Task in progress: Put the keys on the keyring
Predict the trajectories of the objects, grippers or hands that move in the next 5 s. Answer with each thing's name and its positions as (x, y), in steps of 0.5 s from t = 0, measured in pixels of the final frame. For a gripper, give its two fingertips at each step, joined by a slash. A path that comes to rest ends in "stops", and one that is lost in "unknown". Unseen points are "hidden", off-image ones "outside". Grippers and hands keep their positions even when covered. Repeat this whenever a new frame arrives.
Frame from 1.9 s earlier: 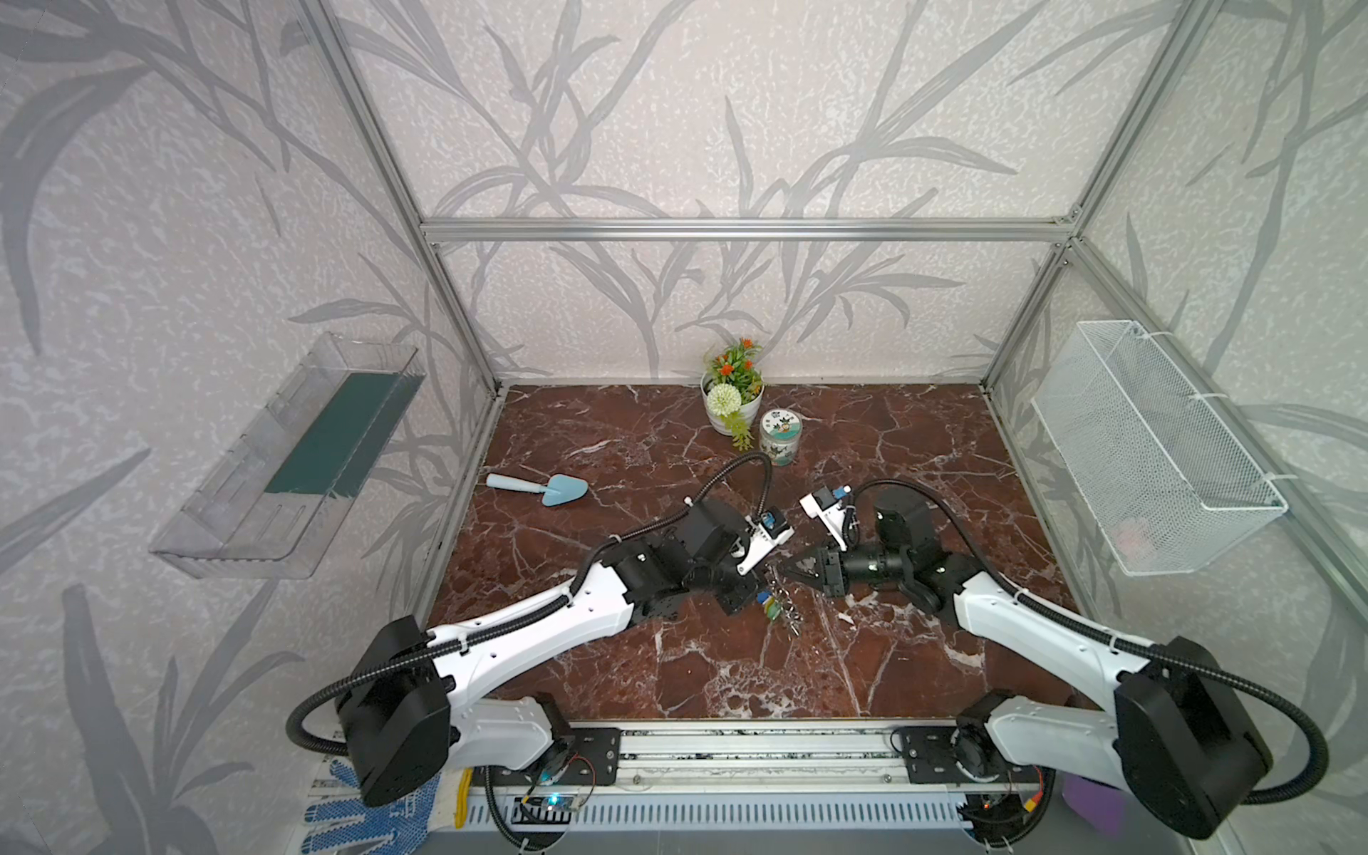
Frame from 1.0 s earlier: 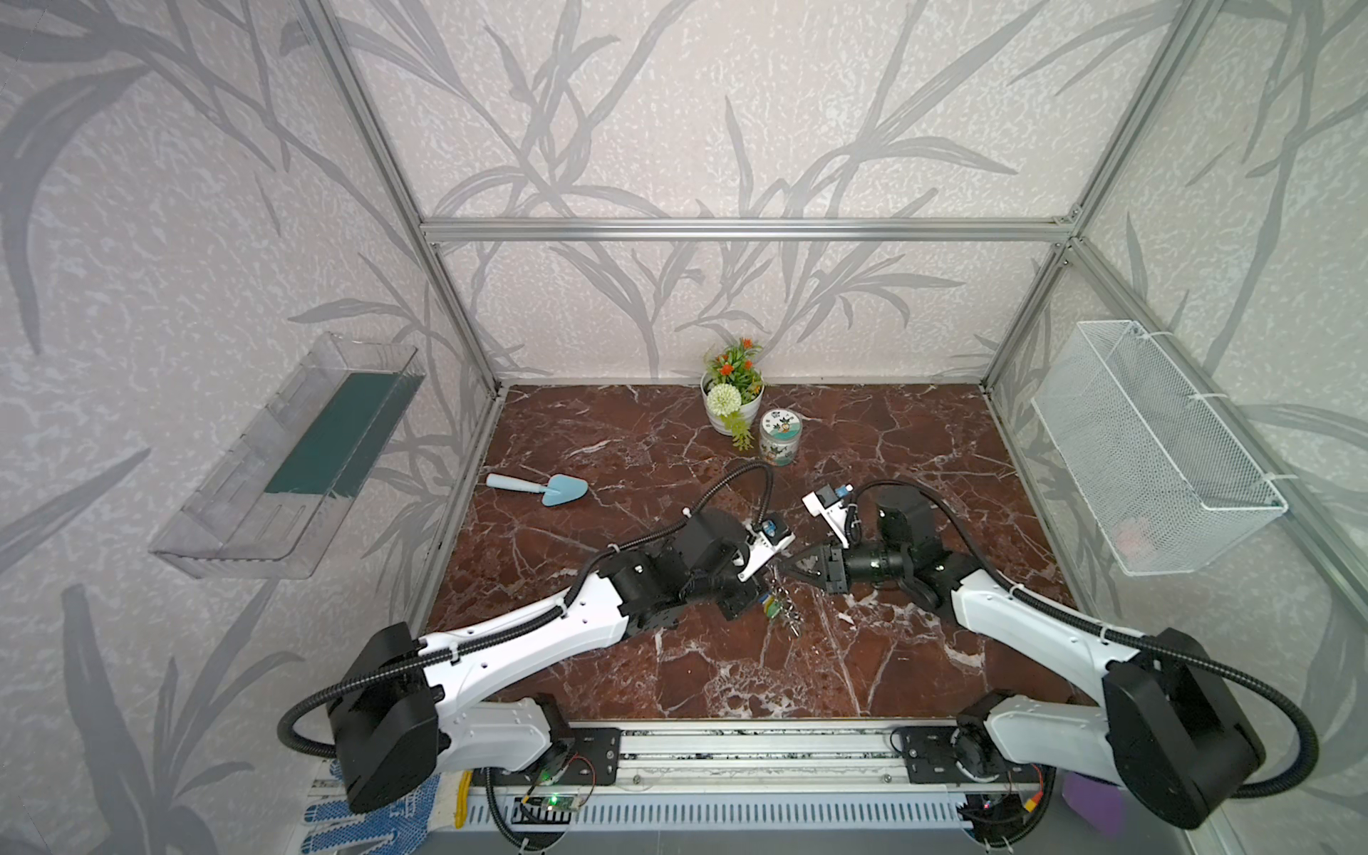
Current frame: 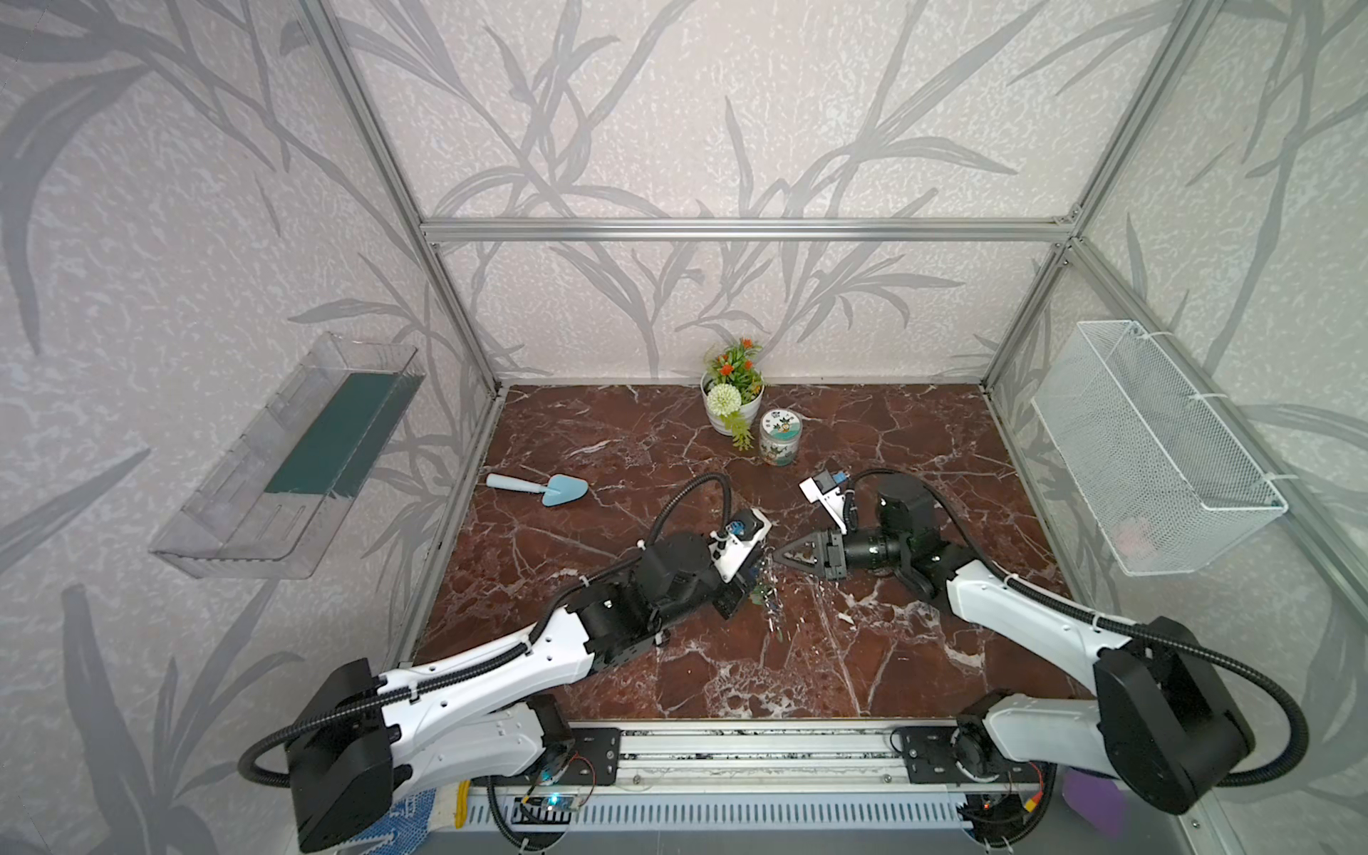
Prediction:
keyring with colored keys: (769, 594) (778, 573) (793, 559) (799, 547) (798, 550) (793, 553) (797, 557) (804, 551) stops
left gripper: (767, 554)/(765, 560) (780, 534)/(778, 541) (789, 521)/(789, 527) (789, 509)/(789, 515) (791, 507)/(791, 513) (794, 511)/(794, 517) (797, 520)/(797, 524) (797, 511)/(797, 517) (796, 503)/(796, 509) stops
right gripper: (774, 551)/(776, 558) (791, 534)/(793, 543) (796, 519)/(798, 527) (802, 511)/(804, 517) (802, 513)/(804, 520) (804, 521)/(806, 532) (815, 526)/(817, 541) (816, 529)/(818, 543) (825, 510)/(827, 523) (817, 496)/(817, 509) (806, 490)/(807, 501)

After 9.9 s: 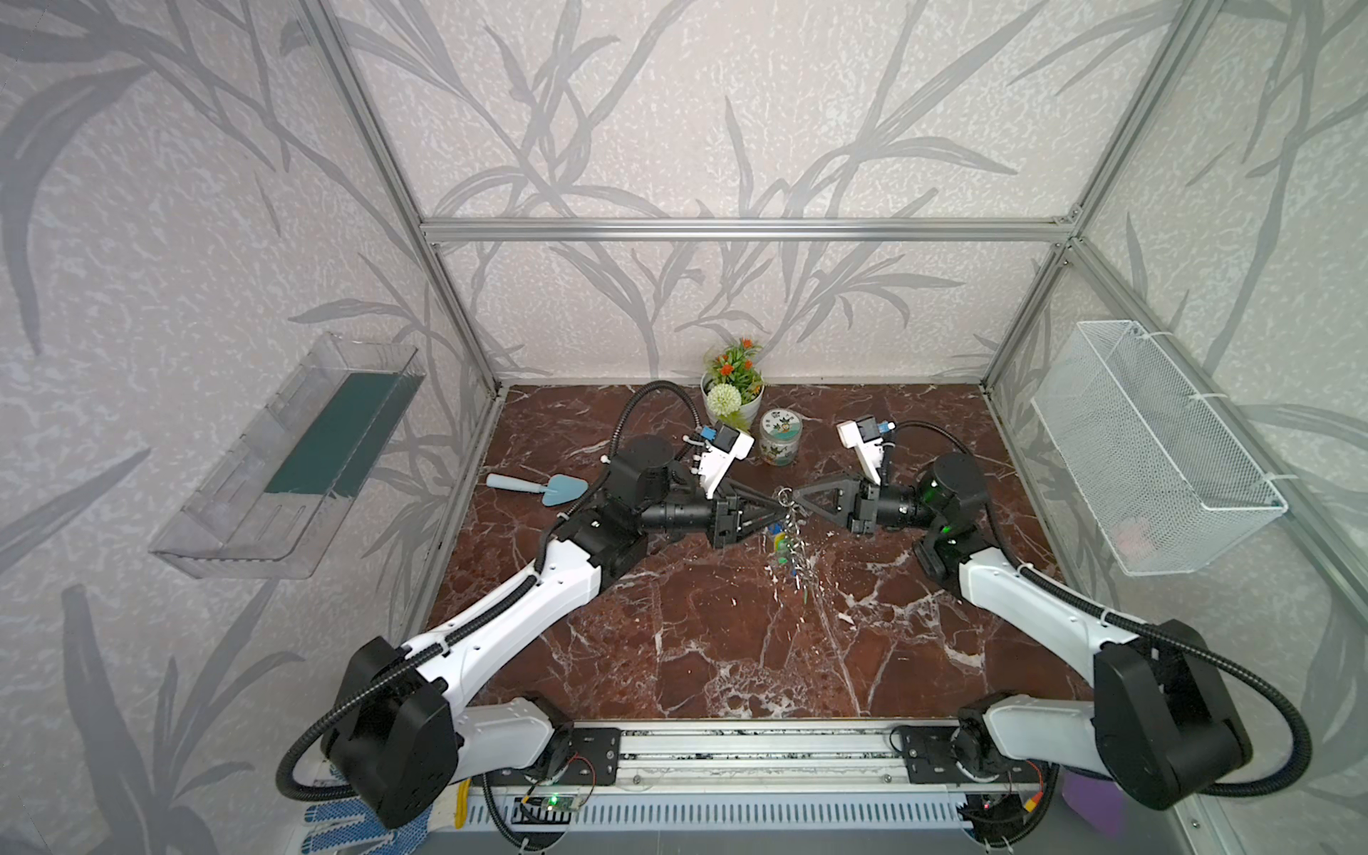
left gripper: (784, 509)/(784, 513) (786, 502)/(786, 506) (785, 497)/(785, 501) (786, 498)/(786, 502) (786, 497)/(786, 501) (783, 490)/(783, 494) (788, 499)/(788, 503) (779, 483)/(779, 489) stops

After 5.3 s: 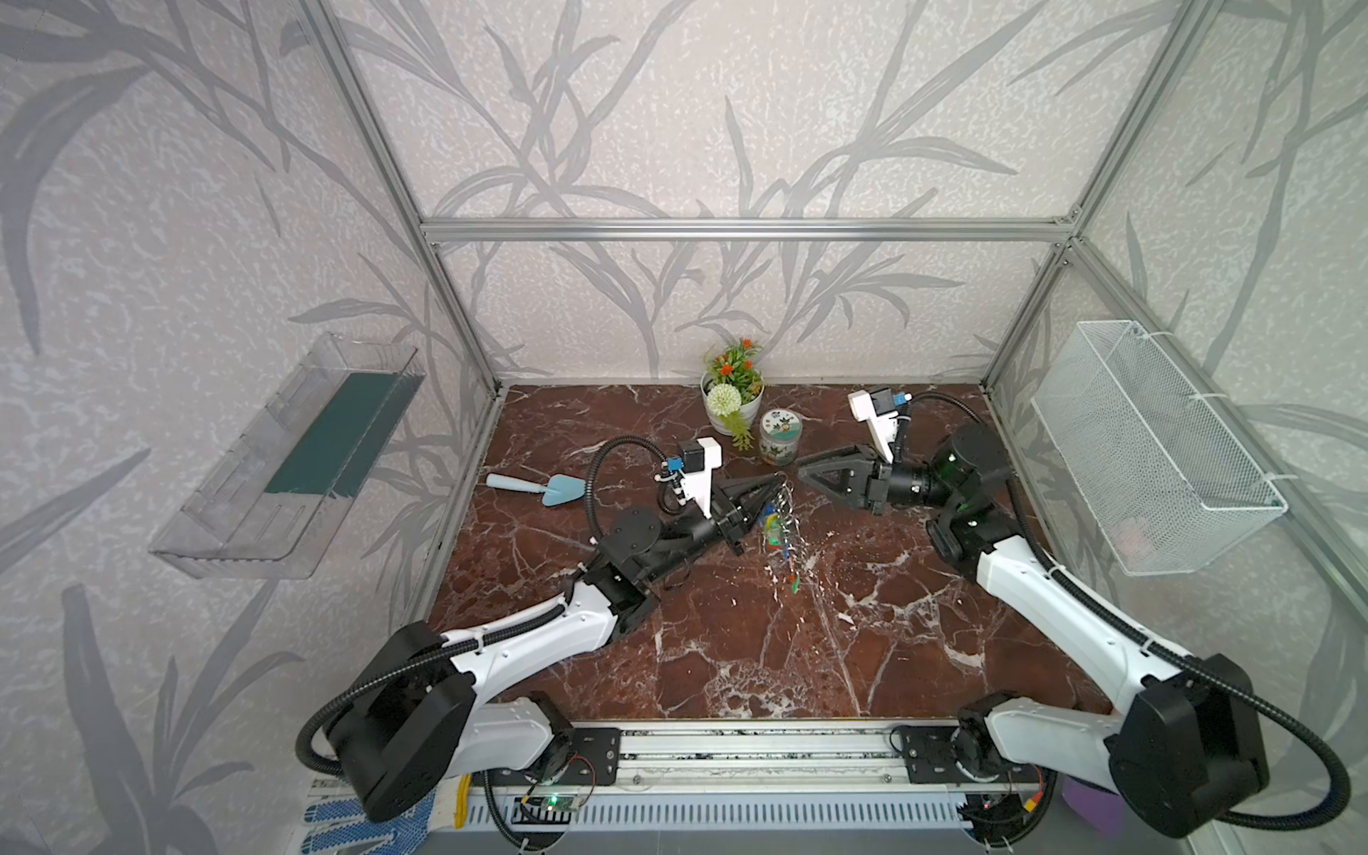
keyring with colored keys: (782, 530) (792, 527) (790, 527) (779, 528) (774, 529) (765, 527) (762, 525) (761, 534) (759, 542) stops
left gripper: (784, 477)/(784, 483) (782, 478)/(782, 484) (780, 478)/(780, 484) (781, 477)/(781, 483) (780, 478)/(780, 485) (766, 476)/(764, 491) (752, 479)/(746, 497) (758, 484)/(751, 493) (767, 485)/(762, 493) (773, 499)/(769, 505) (775, 500)/(773, 506)
right gripper: (797, 466)/(799, 477) (788, 470)/(791, 481) (783, 475)/(787, 485) (784, 480)/(787, 488) (784, 482)/(786, 490) (782, 485)/(784, 492) (781, 491)/(784, 497) (779, 498)/(781, 505) stops

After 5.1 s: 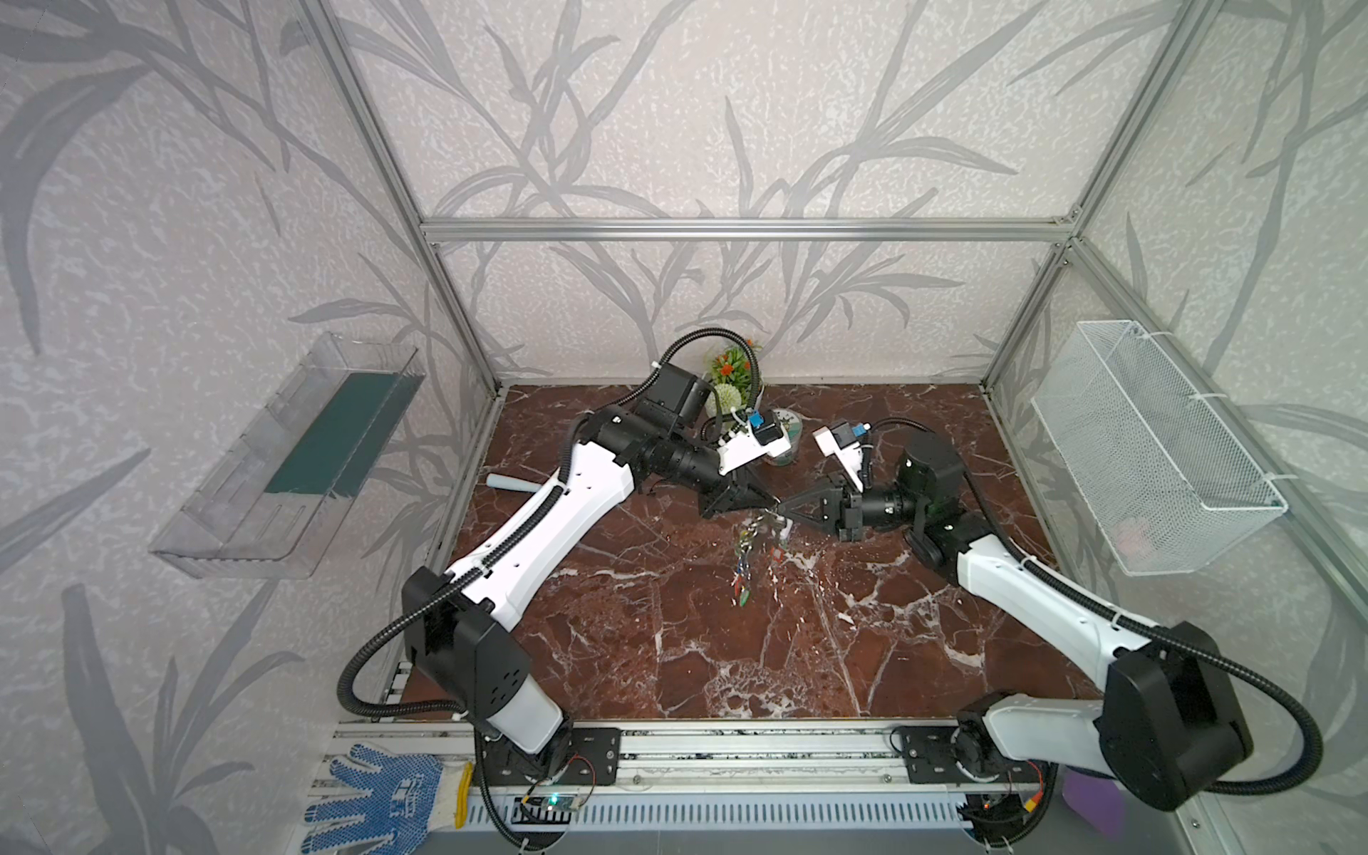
keyring with colored keys: (752, 547) (752, 549) (752, 548) (765, 540) (769, 534) (766, 543) (768, 537) (761, 530) (766, 528) (789, 523) (787, 527)
right gripper: (776, 504)/(778, 511) (774, 504)/(776, 511) (774, 503)/(776, 511) (775, 498)/(777, 509) (774, 496)/(778, 507) (768, 494)/(773, 508) (771, 494)/(775, 509) (769, 502)/(772, 516) (774, 501)/(777, 515) (804, 478)/(807, 496) (804, 473)/(806, 488)

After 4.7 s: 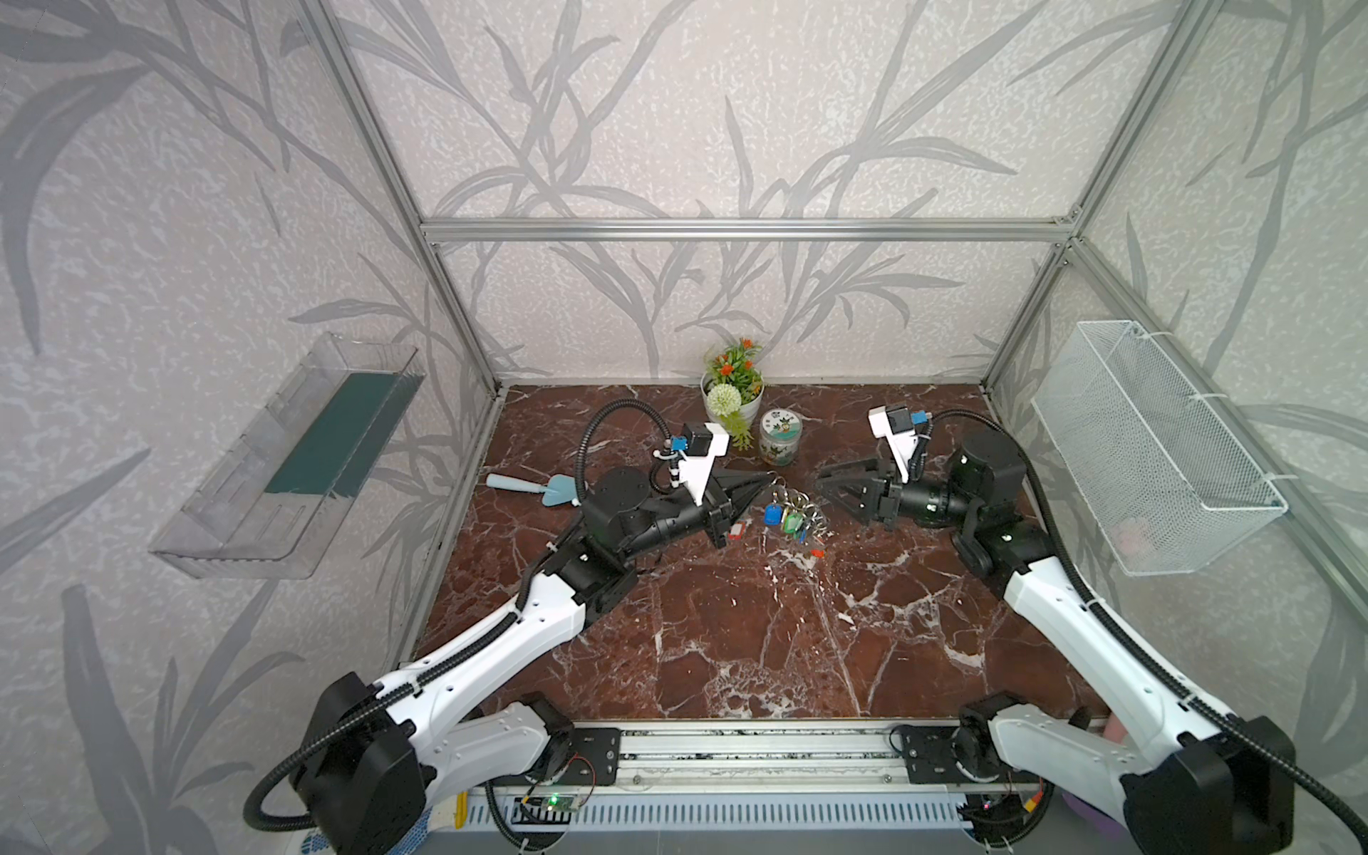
keyring with colored keys: (793, 519) (784, 530) (778, 532) (785, 531) (783, 538) (765, 535) (761, 537) (759, 543) (764, 554) stops
left gripper: (772, 475)/(772, 481) (778, 479)/(778, 483) (778, 481)/(778, 485) (778, 479)/(778, 485) (776, 485)/(775, 493) (765, 494)/(760, 505) (763, 503)/(751, 511) (760, 489)/(754, 497) (767, 496)/(762, 503) (777, 506)/(775, 513) (780, 509)/(778, 515)
right gripper: (817, 470)/(819, 489) (797, 475)/(799, 487) (782, 479)/(787, 489) (779, 482)/(782, 489) (775, 491)/(777, 497) (777, 495)/(779, 502) (776, 503)/(778, 510) stops

